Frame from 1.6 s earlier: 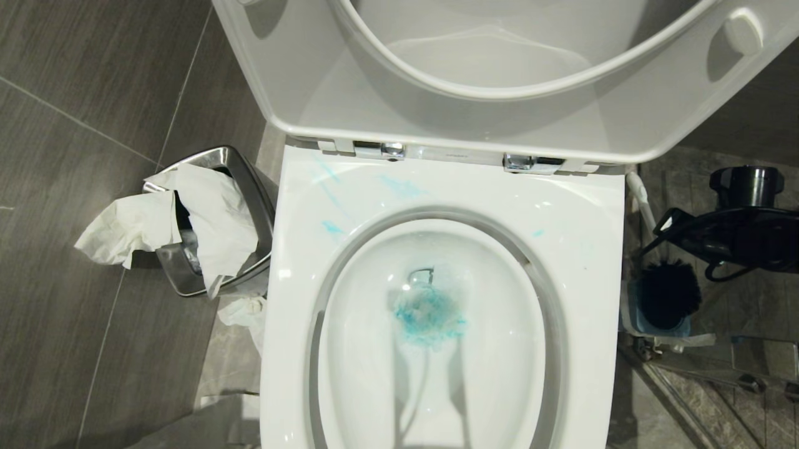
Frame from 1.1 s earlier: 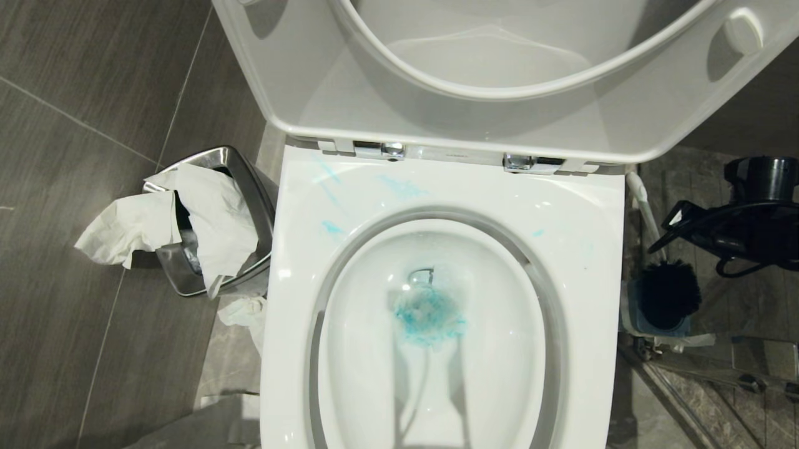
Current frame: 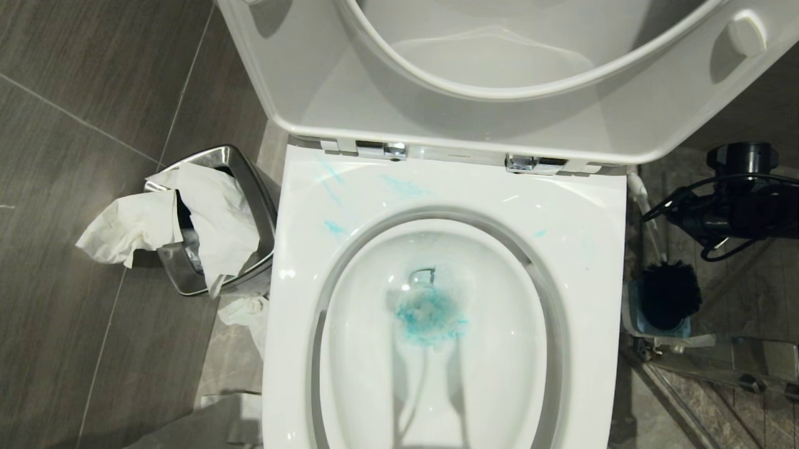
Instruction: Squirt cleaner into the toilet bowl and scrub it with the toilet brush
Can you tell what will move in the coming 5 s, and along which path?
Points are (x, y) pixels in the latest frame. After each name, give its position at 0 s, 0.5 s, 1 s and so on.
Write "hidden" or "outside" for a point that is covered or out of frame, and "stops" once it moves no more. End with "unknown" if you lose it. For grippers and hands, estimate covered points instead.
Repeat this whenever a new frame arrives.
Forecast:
toilet brush with white handle: (659, 259) (659, 259) (659, 259) (659, 259) (661, 258) (663, 256) (668, 254) (674, 252) stops
robot's right gripper: (690, 211) (677, 218) (649, 210) (656, 206) (673, 203) (681, 201) (688, 199) (693, 195) (709, 191) (703, 196) (676, 196)

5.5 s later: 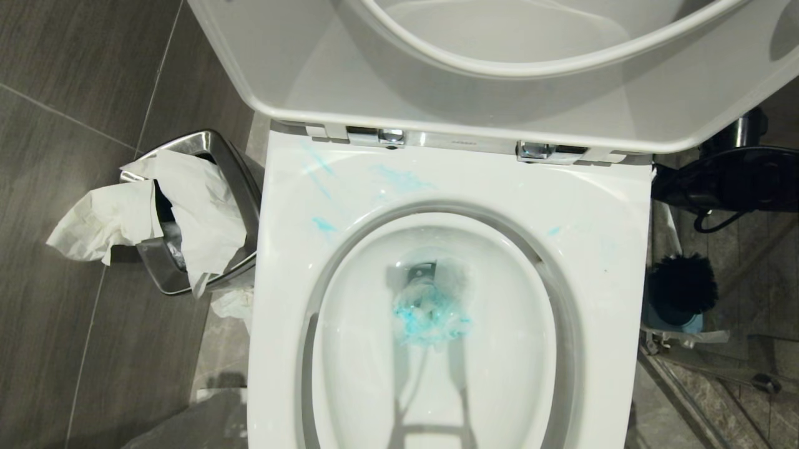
robot's right gripper: (664, 179) (670, 184) (686, 193) (683, 206) (675, 209) (672, 202) stops

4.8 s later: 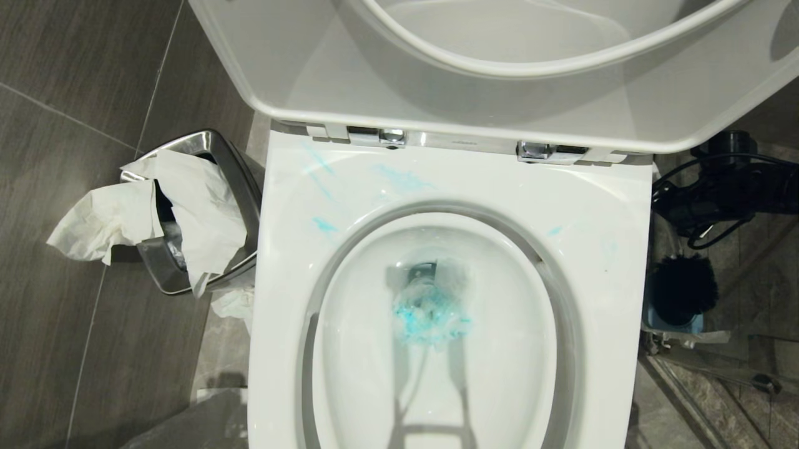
toilet brush with white handle: (674, 252) (674, 252) (674, 252) (674, 252) (674, 252) (671, 250) (657, 225) hidden hidden (664, 261) (716, 299)
robot's right gripper: (667, 203) (665, 203) (664, 203) (662, 203) (661, 204) (659, 205) (659, 195) (622, 178) (622, 179) (670, 198) (753, 245)

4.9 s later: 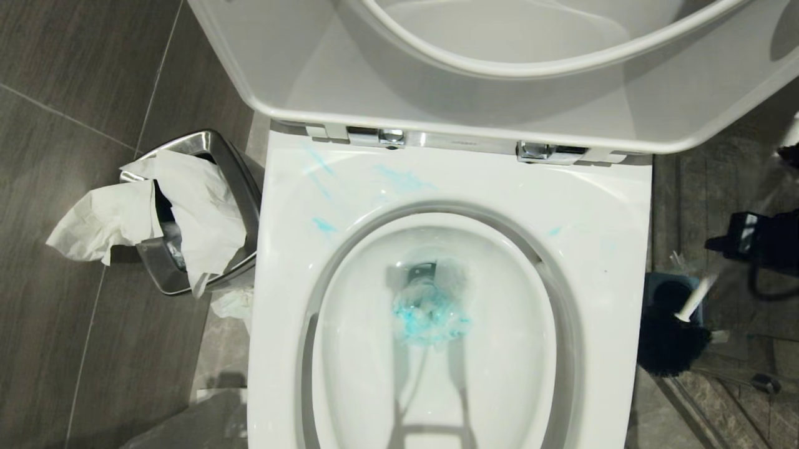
toilet brush with white handle: (709, 284) (761, 398) (780, 404) (787, 404) (780, 374) (771, 328) (764, 284) (760, 265) (761, 271) (762, 274) (761, 267)
robot's right gripper: (739, 237) outside outside stops

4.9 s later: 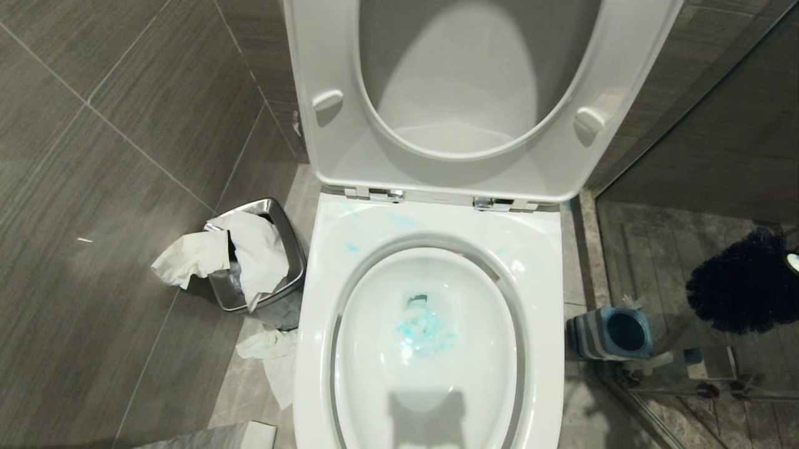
toilet brush with white handle: (762, 274) (758, 246) (723, 214) (687, 181) (616, 167) (536, 184) (489, 231) (457, 250) (431, 268) (419, 294) (414, 310)
robot's right gripper: outside outside outside (757, 102) (633, 128) (532, 177) (484, 217) (458, 245) (430, 253) (413, 274) (410, 291)

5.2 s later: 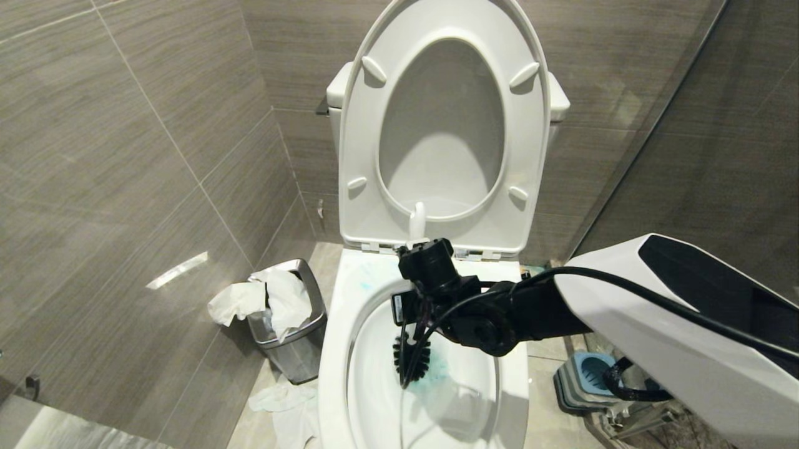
toilet brush with white handle: (415, 308) (422, 289) (417, 298) (421, 305) (431, 290) (431, 290) (419, 309) (408, 327) (421, 332) (447, 320) (459, 301)
robot's right gripper: (411, 285) (420, 268) (413, 278) (418, 282) (435, 271) (426, 255) (393, 270) (392, 309) (417, 310) (452, 301) (458, 280)

